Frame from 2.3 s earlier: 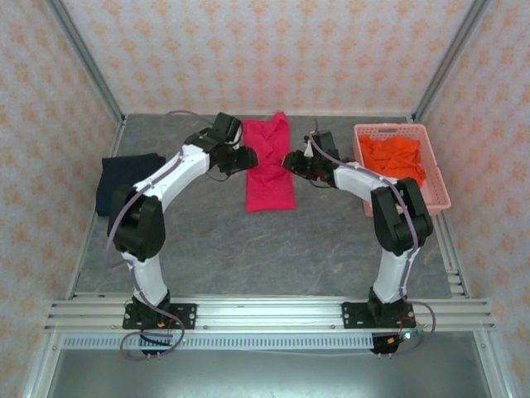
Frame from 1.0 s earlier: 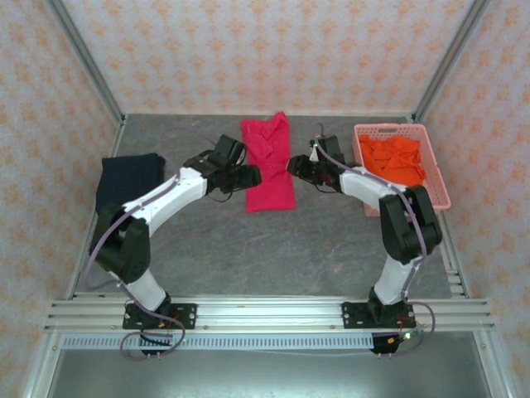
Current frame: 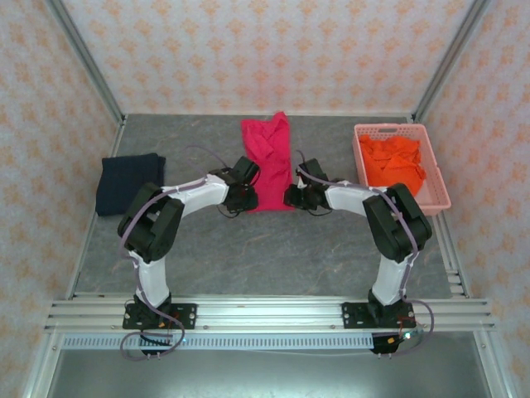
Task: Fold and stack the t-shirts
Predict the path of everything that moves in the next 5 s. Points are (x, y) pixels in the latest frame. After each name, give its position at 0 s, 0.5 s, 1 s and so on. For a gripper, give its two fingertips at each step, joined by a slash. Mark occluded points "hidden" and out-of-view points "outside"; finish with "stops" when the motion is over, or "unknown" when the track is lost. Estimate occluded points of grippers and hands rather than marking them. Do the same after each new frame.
crimson t-shirt: (268, 164) (268, 177) (268, 189) (268, 192) stops
robot's left gripper: (247, 206)/(251, 206) (244, 220)/(245, 220) (240, 234)/(242, 233) (230, 243)/(245, 239) (236, 243)/(247, 240) (237, 243)/(244, 241) (241, 240)/(249, 238) (244, 239)/(252, 237) (251, 237)/(251, 237) (247, 233)/(248, 233) (242, 248)/(242, 248)
robot's right gripper: (286, 200)/(291, 201) (291, 213)/(291, 213) (293, 229)/(297, 230) (295, 235)/(303, 240) (288, 237)/(295, 243) (287, 238)/(292, 242) (287, 238)/(291, 242) (287, 238)/(291, 242) (286, 239)/(287, 239) (286, 231)/(286, 231) (287, 242)/(287, 242)

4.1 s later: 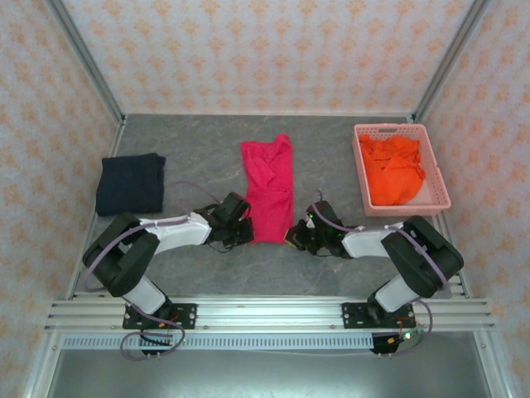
crimson t-shirt: (268, 192) (268, 193) (268, 194) (268, 196) (270, 186) (269, 176) (267, 172) stops
robot's left gripper: (251, 237)/(251, 237) (246, 234)/(246, 234) (241, 251)/(242, 251) (244, 225)/(245, 225) (246, 194)/(247, 194) (248, 171)/(248, 171) (247, 157)/(247, 157) (244, 151)/(244, 151) (241, 157)/(242, 157) (225, 157)/(250, 149) (251, 136)/(259, 133)
robot's right gripper: (286, 238)/(286, 239) (286, 231)/(286, 231) (287, 246)/(287, 246) (289, 226)/(289, 226) (287, 182)/(287, 182) (284, 158)/(285, 158) (280, 147)/(281, 147) (273, 141)/(273, 141) (267, 143)/(268, 143) (270, 137)/(280, 143) (273, 140)/(280, 143)

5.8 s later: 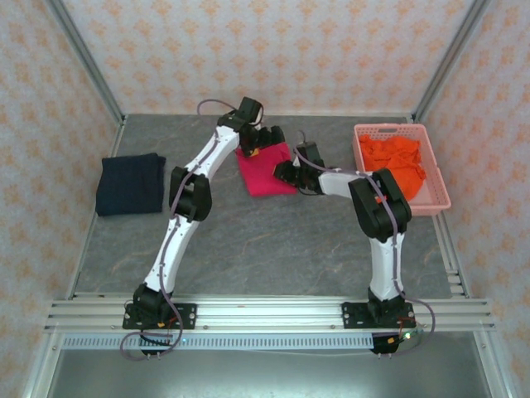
crimson t-shirt: (267, 169) (265, 174) (264, 177) (264, 177) (265, 178) (270, 180) (276, 182) (281, 187) (251, 185) (258, 188) (251, 185)
robot's left gripper: (258, 151)/(280, 141) (226, 136)/(253, 127) (231, 178)/(249, 173) (237, 171)/(249, 168) (244, 170)/(247, 169) (251, 165)/(251, 165) (264, 163)/(264, 163) (262, 172)/(277, 168) (212, 152)/(238, 143) (210, 164)/(236, 156) (210, 168)/(236, 159)
robot's right gripper: (276, 173)/(283, 176) (283, 164)/(295, 171) (285, 161)/(294, 166) (277, 161)/(284, 165) (278, 165)/(279, 166) (289, 169)/(289, 169) (301, 180)/(301, 180) (306, 187)/(306, 187) (269, 175)/(270, 175) (277, 176)/(278, 176) (273, 177)/(274, 177)

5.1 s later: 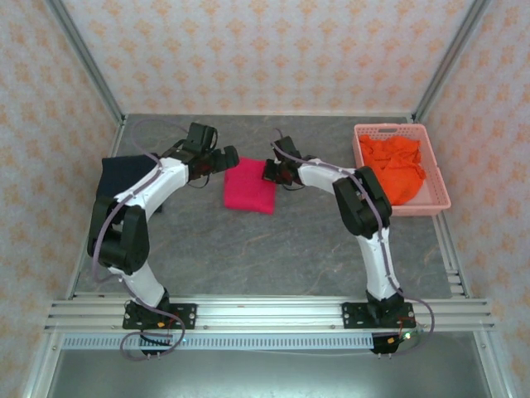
crimson t-shirt: (250, 184) (235, 188) (225, 191) (216, 194) (217, 195) (218, 197) (205, 192) (202, 194) (204, 189) (190, 183) (164, 178)
robot's left gripper: (206, 167)/(232, 159) (193, 187)/(220, 178) (173, 209)/(198, 192) (161, 210)/(185, 192) (188, 208)/(208, 196) (202, 197)/(203, 197) (184, 193)/(190, 191) (174, 201)/(189, 195) (189, 191)/(189, 190) (182, 178)/(182, 178) (154, 171)/(155, 172)
robot's right gripper: (267, 175)/(267, 176) (257, 168)/(273, 173) (251, 178)/(264, 184) (220, 178)/(233, 182) (228, 185)/(242, 188) (227, 189)/(231, 190) (227, 190)/(245, 194) (242, 186)/(261, 190) (238, 185)/(256, 184) (222, 194)/(239, 186) (219, 194)/(236, 185)

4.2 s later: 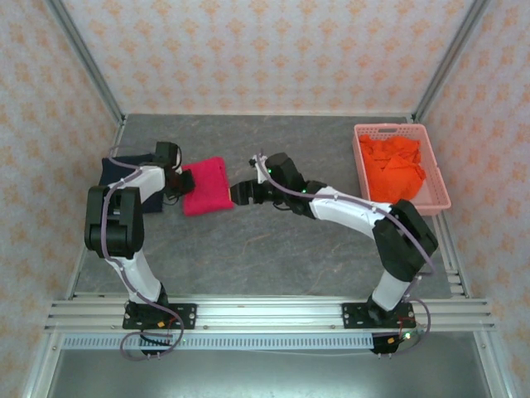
crimson t-shirt: (205, 187) (180, 181) (154, 176) (142, 178) (136, 181) (135, 182) (133, 182) stops
robot's left gripper: (189, 189)/(189, 189) (170, 174)/(171, 174) (145, 162)/(146, 162) (128, 161)/(129, 161) (124, 169)/(126, 169) (103, 164)/(134, 160) (119, 162)/(134, 155) (134, 179)/(148, 167) (130, 166)/(160, 153) (144, 200)/(174, 193) (166, 189)/(194, 188)
robot's right gripper: (231, 193)/(249, 188) (220, 192)/(237, 184) (218, 195)/(235, 186) (217, 194)/(233, 186) (217, 194)/(234, 187) (221, 200)/(238, 193) (224, 198)/(240, 192) (236, 191)/(253, 186) (307, 164)/(329, 167) (364, 174)/(394, 184) (369, 176)/(397, 186)

